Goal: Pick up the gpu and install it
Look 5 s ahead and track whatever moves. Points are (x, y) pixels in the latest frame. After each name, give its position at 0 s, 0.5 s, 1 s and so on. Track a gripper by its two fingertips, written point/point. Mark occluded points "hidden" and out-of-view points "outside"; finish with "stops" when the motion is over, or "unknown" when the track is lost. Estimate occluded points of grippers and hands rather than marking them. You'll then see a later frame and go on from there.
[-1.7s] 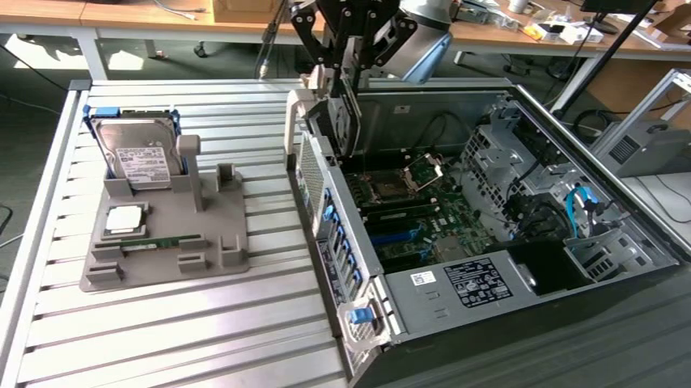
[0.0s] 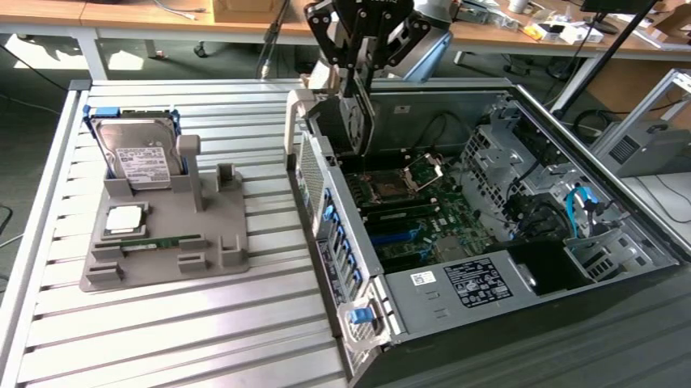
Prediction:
graphics card: (354, 111) (357, 111) (360, 110) (363, 110) (366, 109) (369, 109) (371, 109) (373, 108) (375, 108) stops
gripper: (359, 93)/(346, 92) (362, 93)/(349, 92) (365, 93)/(352, 92) (368, 92)/(354, 92) (370, 92)/(357, 92) (372, 92)/(359, 92) (375, 92)/(362, 92) (377, 92)/(364, 92) (379, 92)/(366, 92) stops

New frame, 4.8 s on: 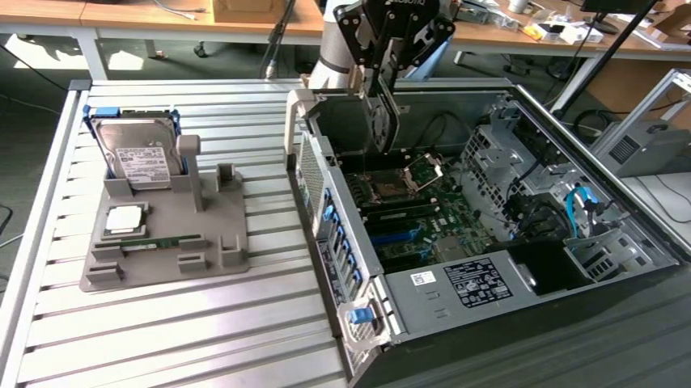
graphics card: (379, 108) (381, 108) (384, 108) (386, 108) (388, 108) (391, 108) (393, 108) (396, 108) (398, 108) stops
gripper: (383, 92)/(370, 92) (385, 92)/(372, 92) (387, 92)/(374, 92) (389, 92)/(377, 92) (392, 92)/(379, 92) (394, 92)/(381, 92) (396, 92)/(383, 92) (398, 92)/(385, 92) (400, 92)/(388, 92) stops

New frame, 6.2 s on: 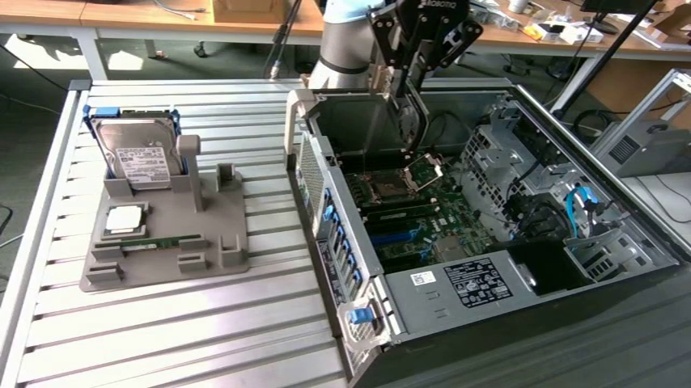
graphics card: (407, 108) (409, 108) (412, 108) (413, 108) (416, 108) (418, 109) (420, 109) stops
gripper: (409, 92)/(396, 92) (411, 92)/(399, 92) (414, 93)/(402, 92) (416, 93)/(404, 92) (418, 93)/(406, 92) (420, 93)/(408, 93) (422, 93)/(410, 93) stops

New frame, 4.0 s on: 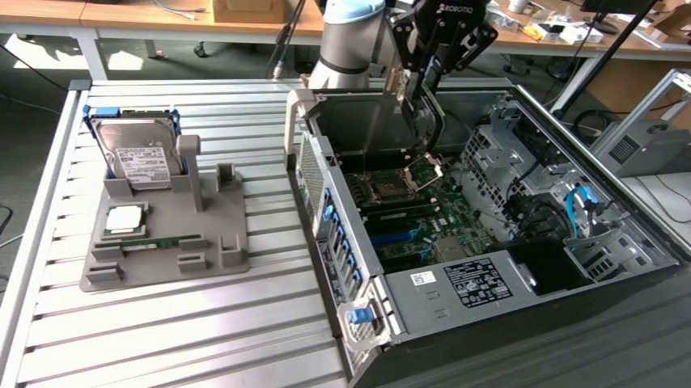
graphics card: (421, 110) (422, 111) (423, 112) (424, 114) (424, 115) (425, 116) (426, 118) (427, 119) stops
gripper: (424, 95)/(412, 94) (425, 96)/(413, 96) (426, 97)/(414, 97) (427, 98)/(415, 98) (428, 99)/(416, 99) (429, 100)/(418, 100) (431, 101)/(419, 101) (432, 103)/(421, 103) stops

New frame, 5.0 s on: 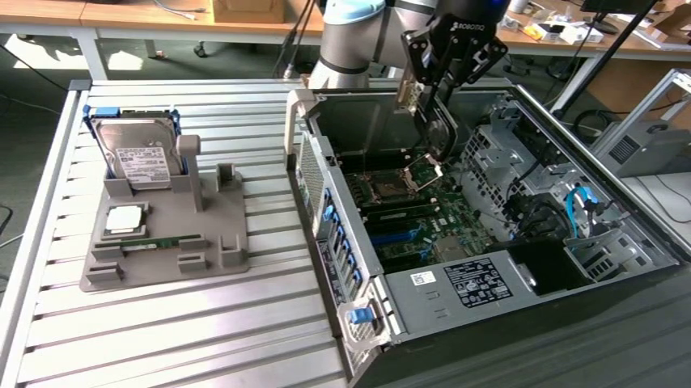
graphics card: (431, 123) (432, 124) (434, 125) (435, 126) (435, 127) (436, 128) (437, 129) (438, 130) stops
gripper: (436, 106)/(425, 106) (438, 108)/(427, 108) (439, 109)/(428, 109) (440, 110)/(429, 110) (441, 112)/(430, 112) (442, 113)/(431, 113) (442, 114)/(431, 114) (443, 115)/(432, 115) (444, 117)/(433, 117) stops

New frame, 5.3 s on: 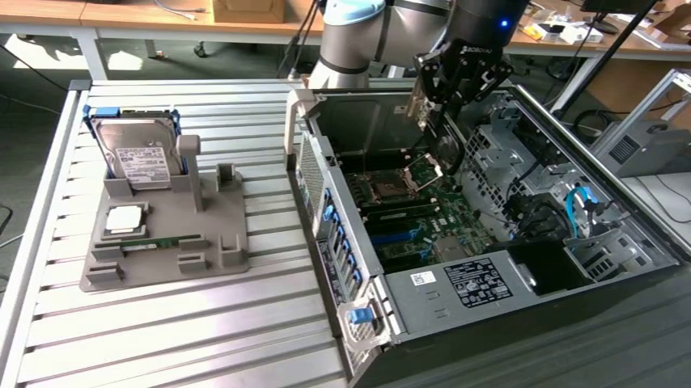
gripper: (446, 122)/(435, 123) (446, 123)/(436, 124) (447, 125)/(437, 125) (448, 126)/(437, 126) (448, 127)/(438, 128) (449, 129)/(439, 129) (449, 131)/(438, 131) stops

